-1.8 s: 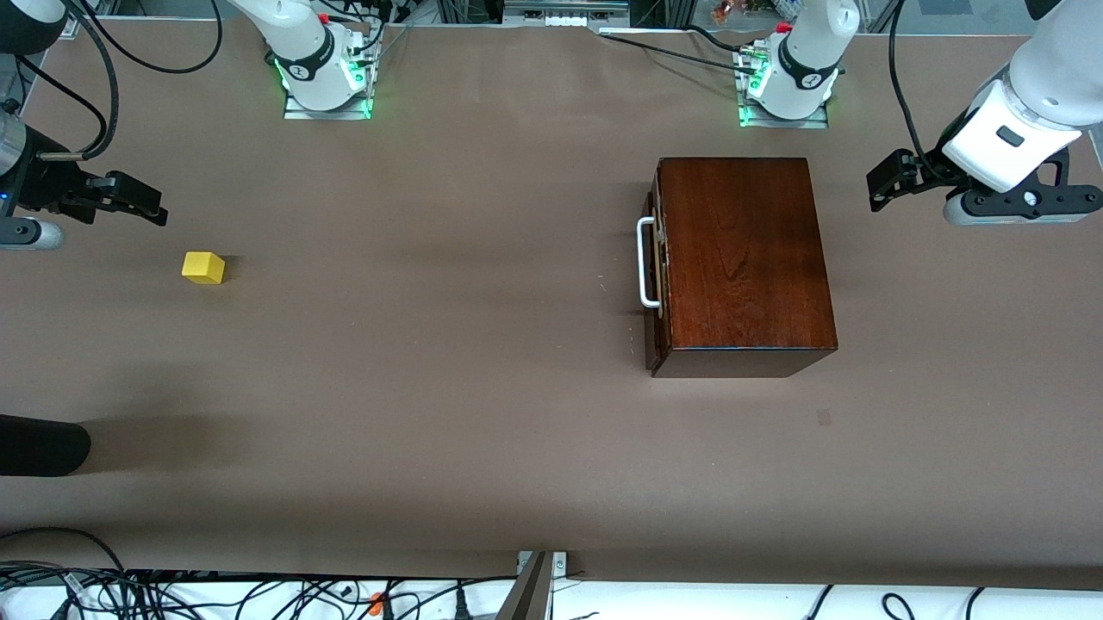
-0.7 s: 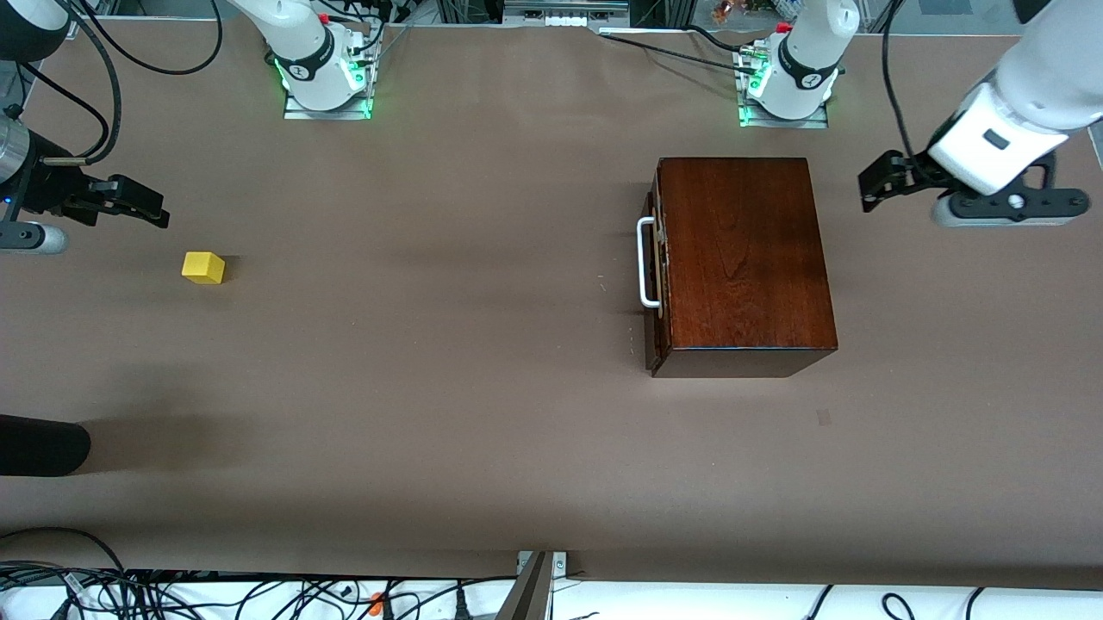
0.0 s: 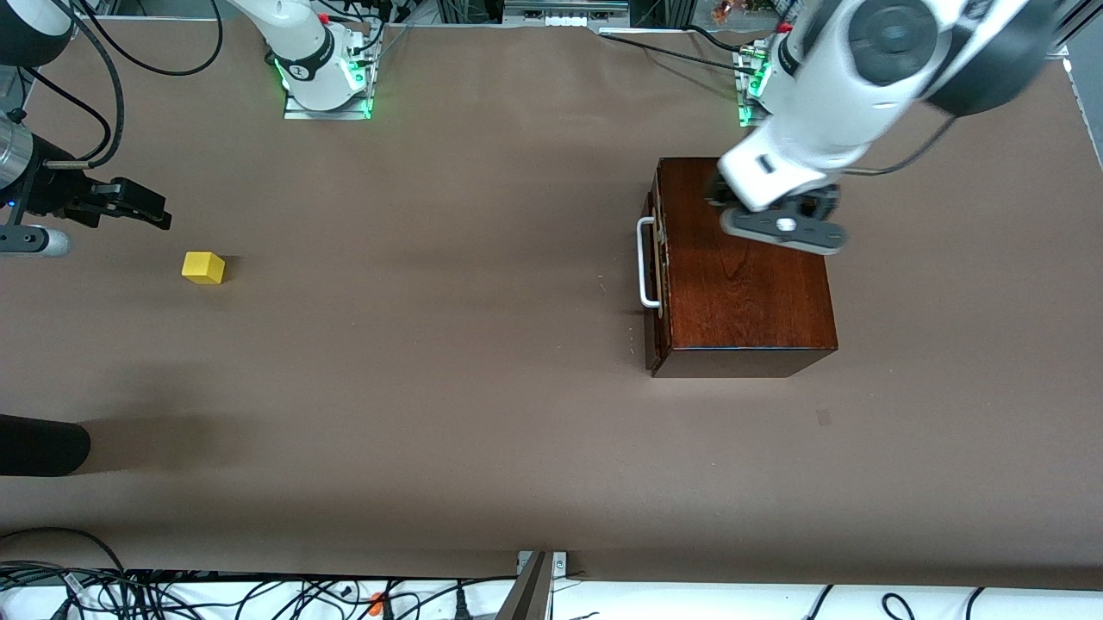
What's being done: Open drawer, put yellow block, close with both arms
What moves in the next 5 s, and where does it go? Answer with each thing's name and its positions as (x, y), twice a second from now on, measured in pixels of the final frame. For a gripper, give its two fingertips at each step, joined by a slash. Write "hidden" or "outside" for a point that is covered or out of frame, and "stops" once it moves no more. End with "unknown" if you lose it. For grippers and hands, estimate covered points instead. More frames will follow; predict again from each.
wooden drawer with white handle: (727, 265) (727, 265) (727, 265) (727, 265) (727, 265) (727, 265) (724, 265) (712, 265) (699, 265) (689, 265) (675, 265)
robot's left gripper: (718, 210)/(781, 223) (615, 216)/(671, 229) (587, 223)/(638, 231) (592, 235)/(640, 240) (597, 242)/(644, 245) (601, 252)/(647, 253) (595, 255)/(642, 256) (579, 256)/(625, 257) (566, 255)/(613, 256) (554, 254)/(600, 256) (551, 254)/(597, 256)

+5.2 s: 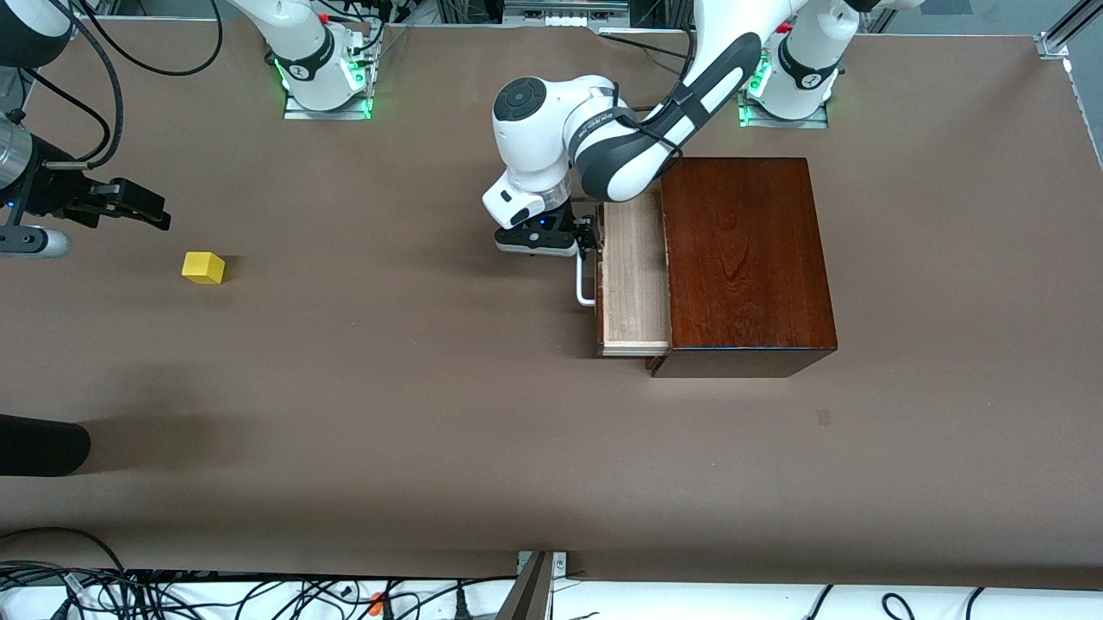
yellow block: (203, 267) (203, 267) (203, 267) (203, 267) (203, 267) (203, 267) (203, 267) (199, 267) (169, 268) (138, 268) (232, 259)
robot's left gripper: (534, 251)/(581, 255) (524, 250)/(573, 255) (558, 234)/(613, 236) (665, 241)/(730, 255) (786, 238)/(857, 255) (898, 234)/(971, 245) (902, 225)/(974, 235) stops
robot's right gripper: (100, 221)/(164, 223) (99, 221)/(164, 223) (92, 220)/(157, 224) (20, 218)/(89, 221) (63, 216)/(118, 217) (131, 246)/(179, 247) (168, 262)/(212, 266) (184, 267)/(224, 270) (188, 282)/(213, 283) (130, 284)/(158, 282) (141, 263)/(173, 269)

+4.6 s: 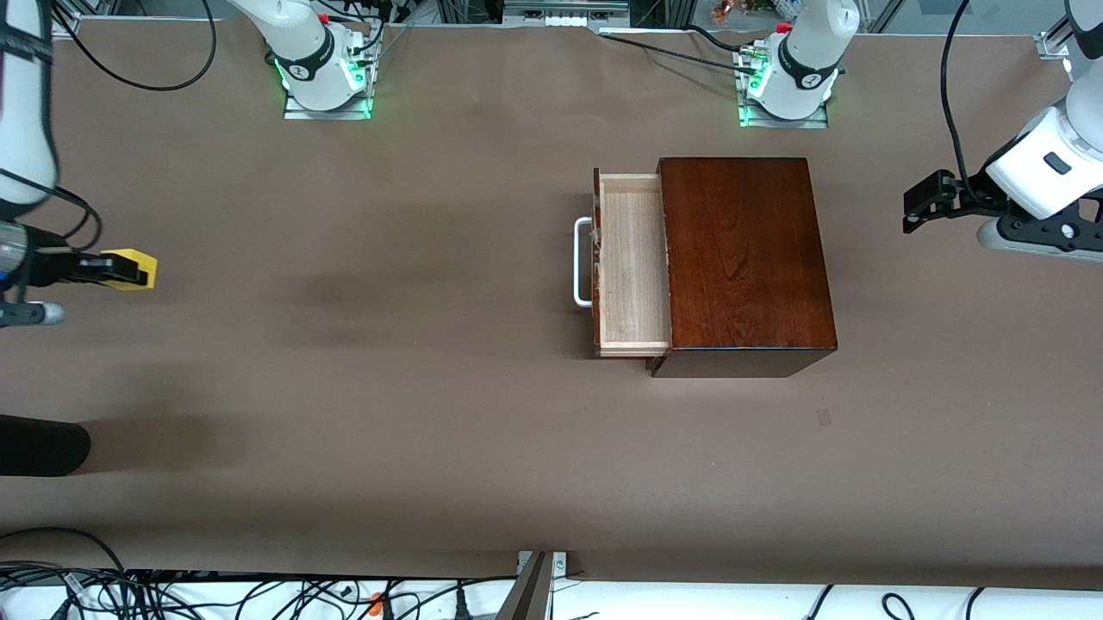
yellow block: (131, 269) (263, 256) (395, 244) (505, 237) (570, 240) (629, 243) stops
robot's left gripper: (908, 226)/(980, 236) (910, 227)/(982, 236) (911, 227)/(983, 236) (910, 227)/(983, 236) (910, 227)/(982, 237) (909, 228)/(981, 238) (908, 229)/(980, 238) (908, 229)/(980, 238) (908, 229)/(980, 238) (898, 232)/(969, 242) (805, 236)/(867, 256)
robot's right gripper: (114, 279)/(144, 278) (165, 258)/(197, 268) (344, 231)/(368, 255) (501, 225)/(511, 255) (584, 218)/(585, 249) (621, 232)/(620, 260) (624, 232)/(624, 264) (585, 208)/(584, 261) (402, 199)/(427, 256) (201, 212)/(247, 252) (127, 225)/(180, 247)

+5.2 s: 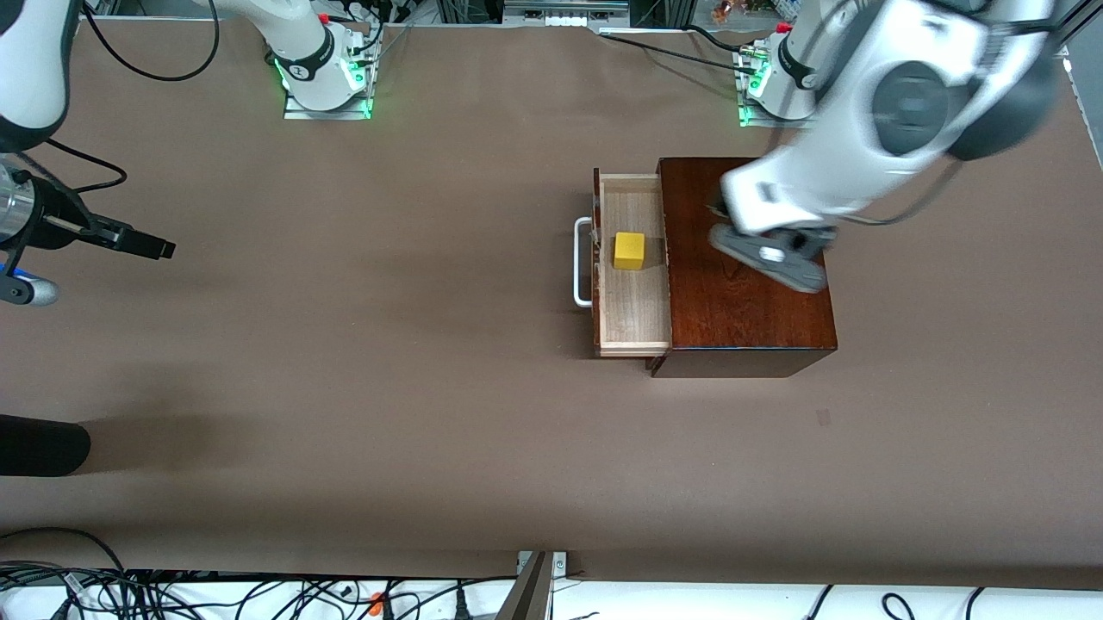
yellow block: (629, 250) (629, 250) (629, 250) (629, 250) (636, 251) (653, 251) hidden hidden hidden hidden hidden
wooden drawer with white handle: (664, 265) (664, 265) (664, 265) (664, 265) (670, 265) (693, 265) (713, 265) (727, 265) stops
robot's left gripper: (718, 218)/(773, 248) (604, 210)/(631, 260) (541, 206)/(543, 254) (558, 216)/(553, 262) (572, 227)/(566, 273) (599, 229)/(596, 276) (628, 241)/(627, 289) (634, 240)/(633, 289) (630, 235)/(629, 285) (646, 191)/(660, 245) (735, 189)/(782, 236)
robot's right gripper: (114, 230)/(169, 249) (112, 242)/(175, 251) (105, 228)/(168, 232) (97, 225)/(162, 229) (88, 226)/(152, 231) stops

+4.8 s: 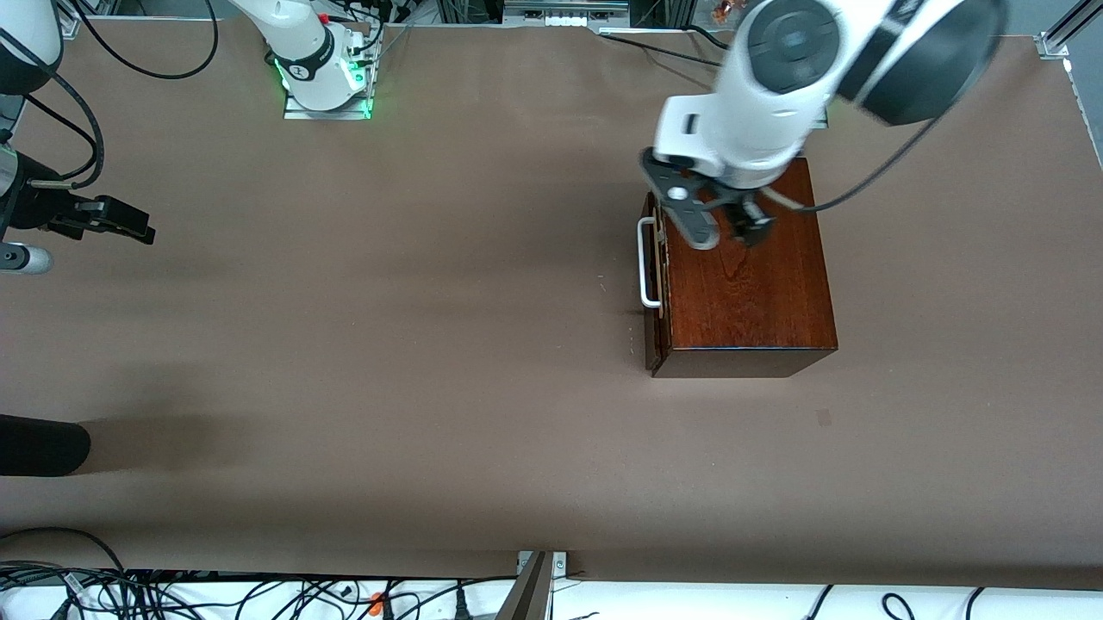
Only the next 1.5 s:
robot's left gripper: (700, 183)/(737, 234) (831, 199)/(895, 237) (908, 226)/(981, 234) (911, 211)/(983, 217)

